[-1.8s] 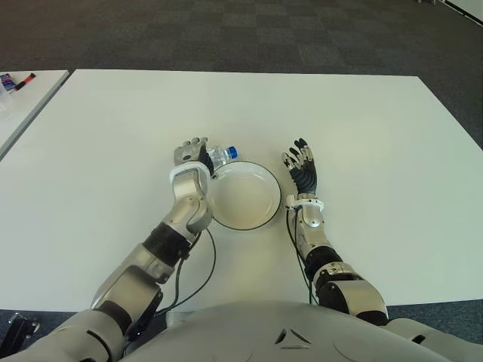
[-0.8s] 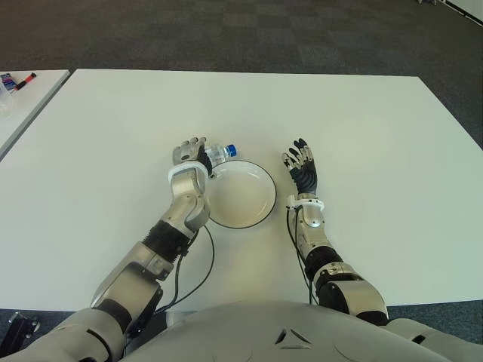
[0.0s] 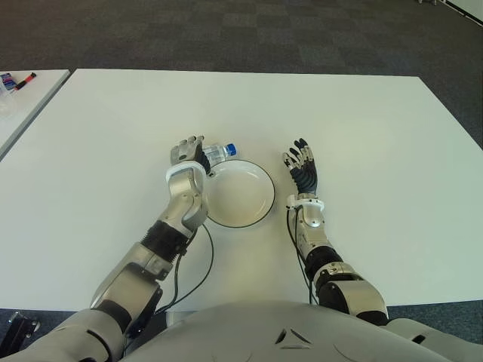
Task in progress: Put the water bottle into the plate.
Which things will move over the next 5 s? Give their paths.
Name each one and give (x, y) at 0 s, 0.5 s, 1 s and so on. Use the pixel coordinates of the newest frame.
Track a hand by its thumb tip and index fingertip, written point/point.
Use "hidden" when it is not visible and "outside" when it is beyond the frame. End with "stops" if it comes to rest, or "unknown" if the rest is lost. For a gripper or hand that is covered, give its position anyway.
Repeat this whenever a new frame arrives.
left robot hand: (213, 174)/(202, 137) (215, 172)/(203, 133) (228, 162)/(214, 118) (229, 162)/(215, 117) (229, 162)/(215, 116) (221, 162)/(206, 118) (212, 163)/(196, 119) (206, 165)/(189, 123) (204, 167)/(187, 125) (202, 170)/(185, 129) (201, 175)/(185, 134)

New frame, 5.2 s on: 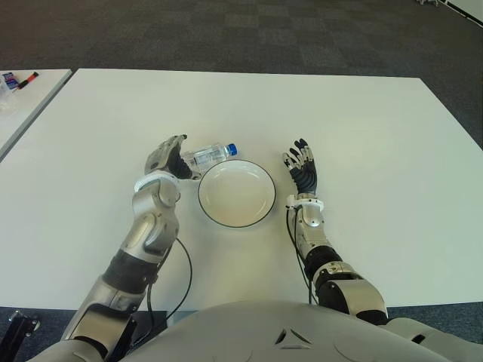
left robot hand: (200, 177)/(186, 137) (200, 179)/(186, 138) (200, 179)/(187, 139) (200, 180)/(187, 140) (199, 180)/(187, 142) (199, 180)/(187, 142) (199, 181)/(187, 143) (199, 182)/(189, 144) (198, 182)/(193, 146) (199, 183)/(196, 146) (200, 182)/(197, 145)

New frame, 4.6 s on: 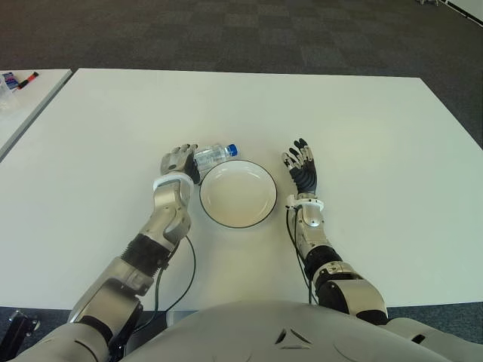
left robot hand: (199, 183)/(196, 146) (200, 182)/(197, 145) (201, 182)/(198, 145) (201, 181)/(200, 144) (202, 181)/(201, 143) (203, 180)/(202, 142) (204, 179)/(203, 142) (205, 179)/(204, 141) (206, 178)/(205, 141) stops

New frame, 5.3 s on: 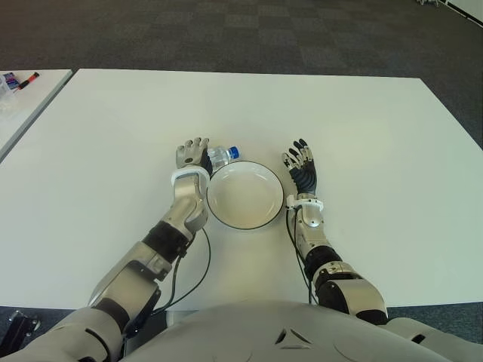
clear water bottle with blue cap: (213, 159) (213, 159) (213, 158) (212, 157) (212, 155) (212, 152) (211, 150) (212, 150) (213, 148) stops
left robot hand: (209, 176)/(208, 140) (210, 176)/(208, 139) (212, 174)/(210, 139) (214, 173)/(211, 140) (215, 169)/(211, 139) (216, 163)/(210, 136) (218, 159)/(208, 134) (218, 158)/(209, 134) (219, 157)/(211, 133) stops

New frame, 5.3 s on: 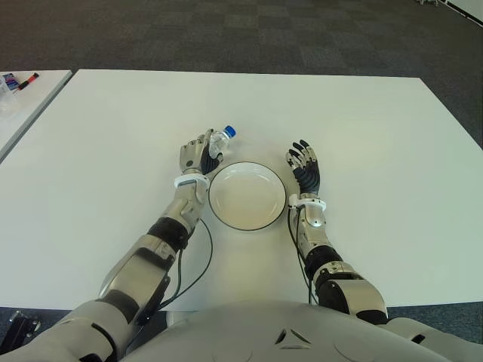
clear water bottle with blue cap: (216, 146) (215, 147) (214, 145) (213, 137) (210, 131) (209, 130) (215, 131) (225, 131) (243, 144) (250, 153) (253, 159)
left robot hand: (221, 155)/(212, 130) (221, 156)/(210, 132) (220, 156)/(207, 131) (220, 148)/(206, 121) (219, 142)/(202, 114) (219, 141)/(201, 112) (224, 141)/(206, 111) (233, 142)/(216, 111) (249, 155)/(236, 124) (256, 164)/(245, 134) (259, 169)/(250, 141)

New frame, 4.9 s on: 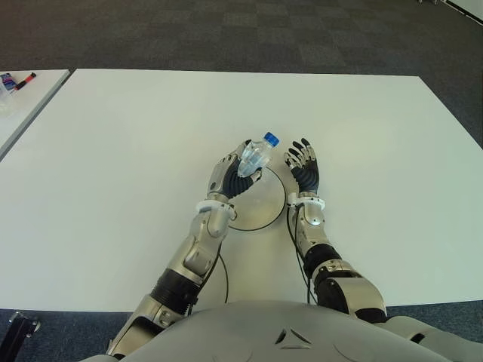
clear water bottle with blue cap: (254, 158) (253, 160) (252, 162) (251, 161) (249, 160) (245, 160) (241, 162) (241, 162) (241, 163) (242, 165) (244, 170)
left robot hand: (260, 169)/(250, 140) (259, 171)/(249, 143) (258, 173)/(249, 145) (256, 172)/(247, 143) (254, 171)/(246, 142) (251, 170)/(243, 141) (244, 173)/(239, 143) (244, 174)/(240, 143) (244, 176)/(240, 144) (245, 178)/(240, 144) (246, 181)/(241, 143)

